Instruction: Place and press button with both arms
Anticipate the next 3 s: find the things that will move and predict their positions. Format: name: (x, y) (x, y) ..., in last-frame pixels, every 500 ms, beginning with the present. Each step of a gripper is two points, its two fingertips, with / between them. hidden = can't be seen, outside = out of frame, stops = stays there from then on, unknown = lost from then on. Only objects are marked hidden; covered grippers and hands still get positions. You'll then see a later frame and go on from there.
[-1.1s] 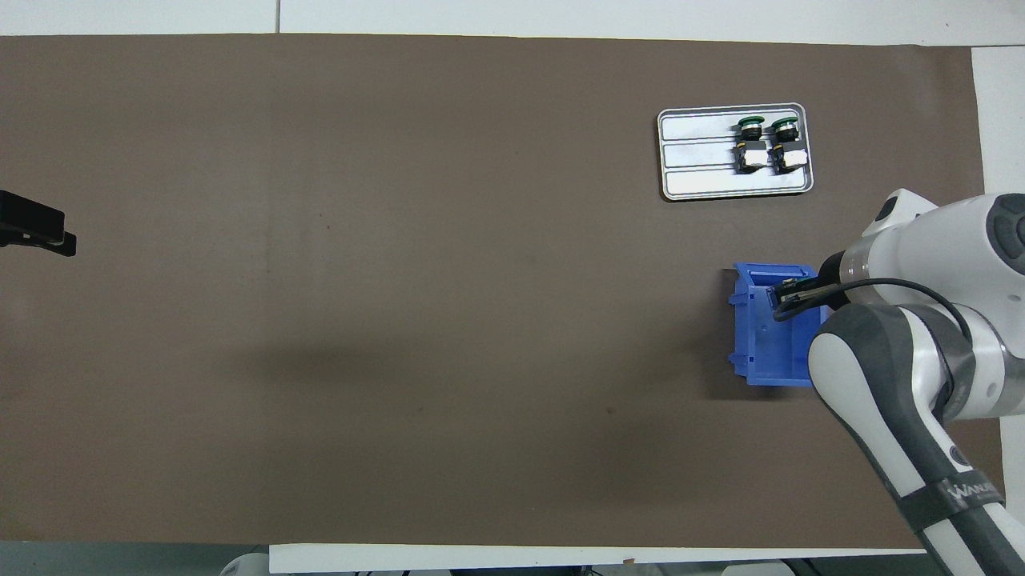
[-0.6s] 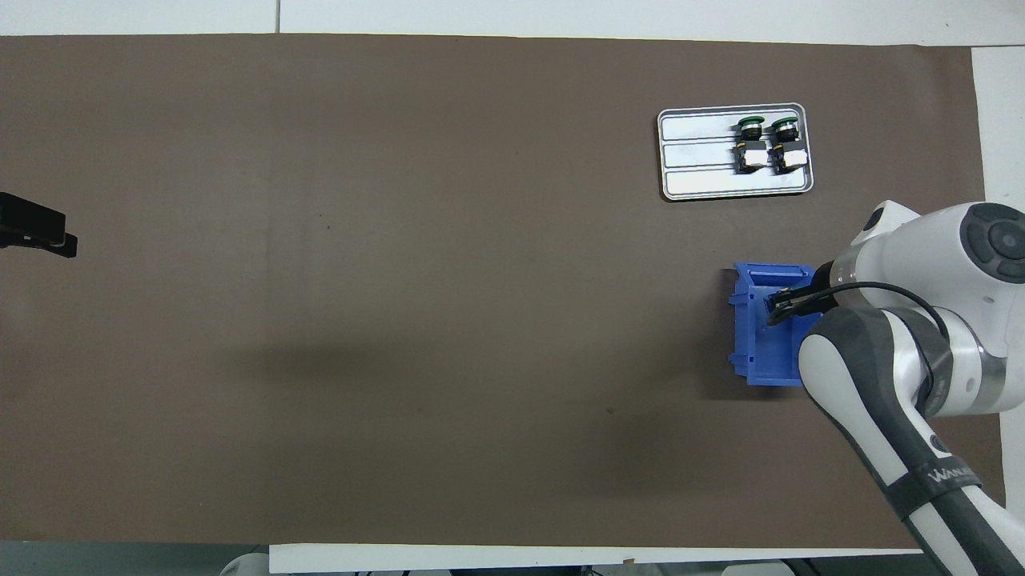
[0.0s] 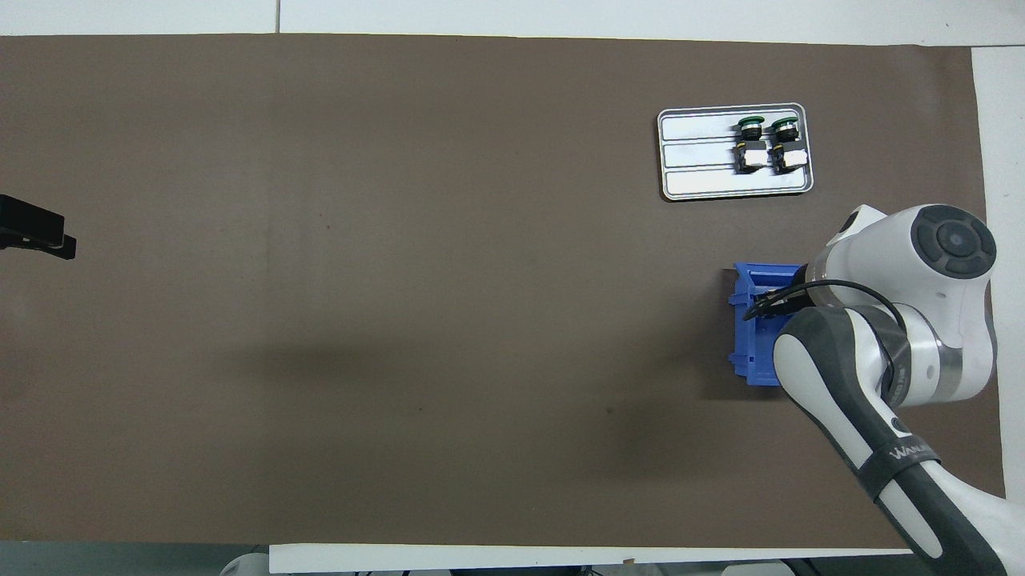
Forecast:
robot's right gripper: (786, 303)/(765, 307) (783, 310)/(762, 314) (783, 310)/(762, 314) (793, 307)/(761, 313) (819, 299)/(771, 309) (945, 262)/(859, 278) (962, 243)/(874, 257)

